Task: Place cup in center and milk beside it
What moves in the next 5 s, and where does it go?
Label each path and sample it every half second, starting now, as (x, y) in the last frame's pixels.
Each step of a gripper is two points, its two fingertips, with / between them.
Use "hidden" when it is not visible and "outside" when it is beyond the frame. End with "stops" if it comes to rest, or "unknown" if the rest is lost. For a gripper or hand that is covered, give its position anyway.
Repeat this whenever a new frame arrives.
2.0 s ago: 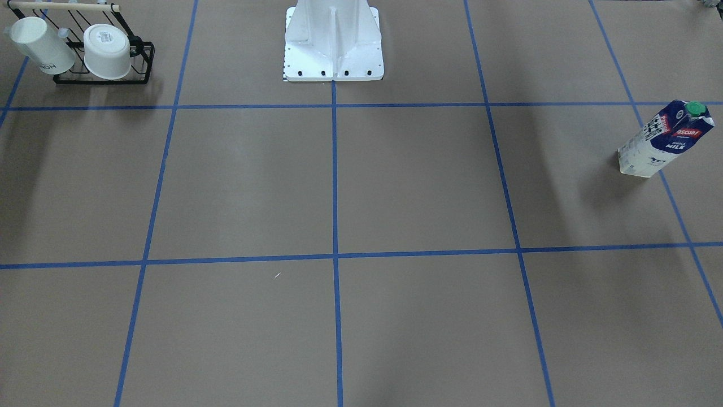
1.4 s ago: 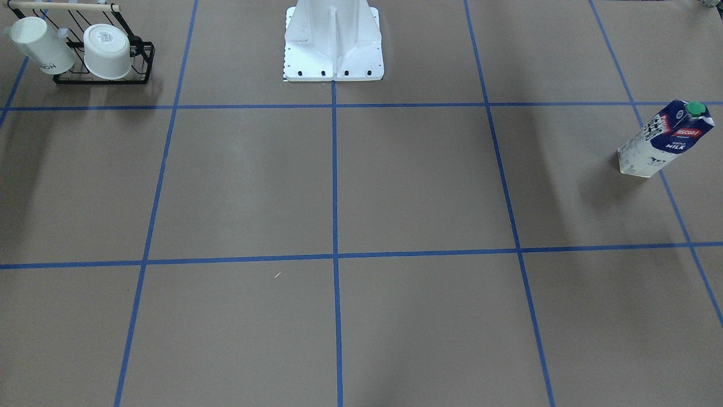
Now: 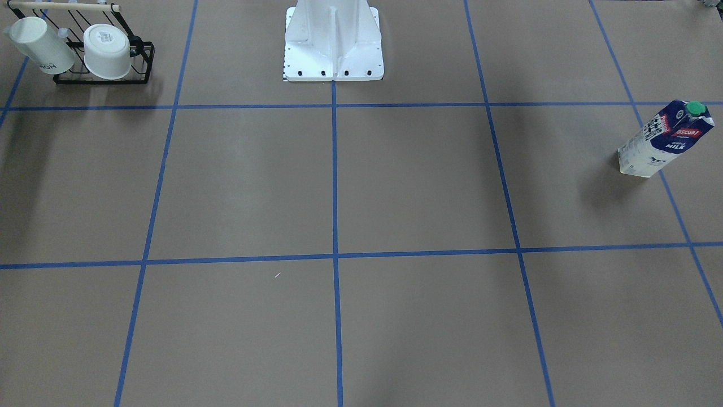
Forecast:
white cup: hidden hidden hidden hidden hidden (7, 241) (95, 246) (183, 222) (267, 189) (335, 161) (336, 161)
robot's right gripper: outside outside outside outside outside outside (163, 228)/(161, 228) (291, 187)/(289, 186) (348, 168)/(346, 167) (354, 161)/(352, 160) (358, 163)/(349, 162)

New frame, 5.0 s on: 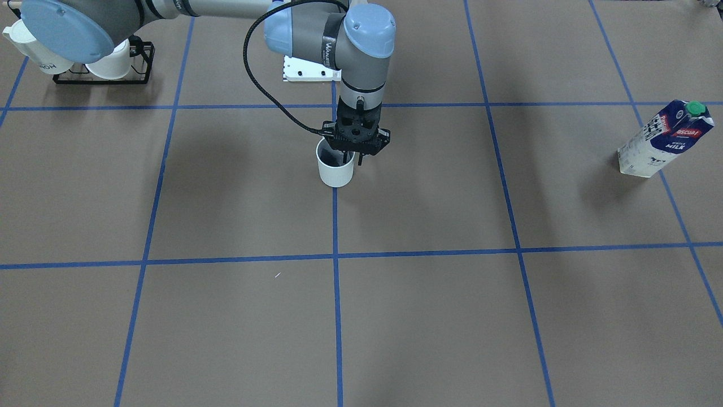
robot's left gripper: outside outside outside outside outside outside outside/(705, 118) outside/(682, 109) (711, 121)/(674, 111) (701, 128)/(671, 120) (693, 130)/(673, 124)
robot's right gripper: (357, 163)/(349, 162) (371, 165)/(330, 162) (241, 213)/(188, 218) outside outside outside stops

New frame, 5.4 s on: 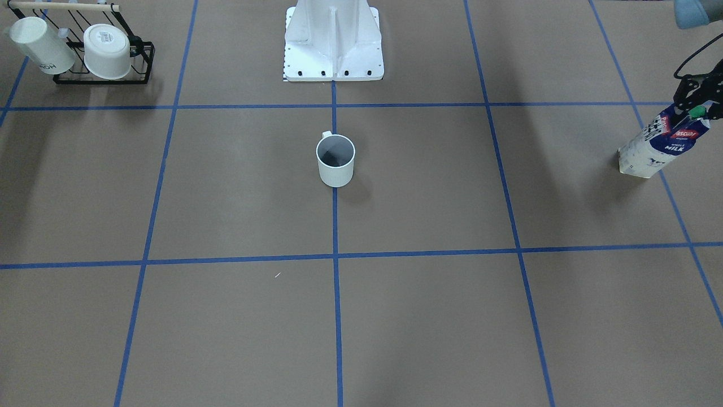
blue and white milk carton: (662, 141) (651, 151) (639, 161) (596, 172) (500, 163) (397, 153) (382, 149) (378, 146) stops
robot's left gripper: (693, 132)/(673, 126) (687, 133)/(667, 126) (669, 151)/(651, 144) (575, 161)/(555, 158) (443, 144)/(422, 145) (400, 136)/(380, 138) (393, 133)/(373, 134) (388, 133)/(368, 133) (416, 132)/(372, 131) (524, 135)/(470, 130) (688, 143)/(634, 137)

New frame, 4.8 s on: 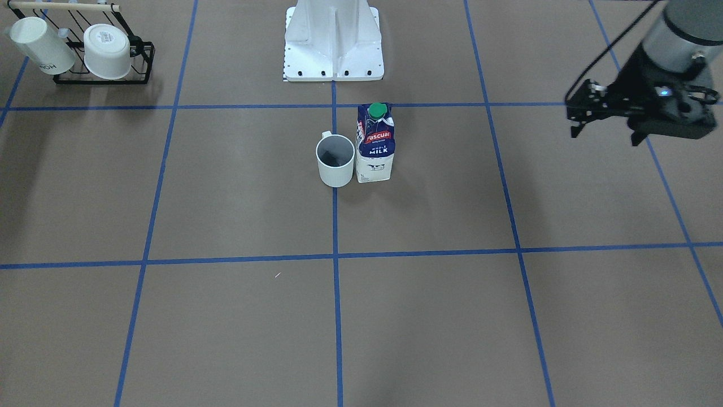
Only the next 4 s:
robot's left gripper: (636, 142)/(581, 135) outside/(707, 141) outside outside outside outside outside outside outside

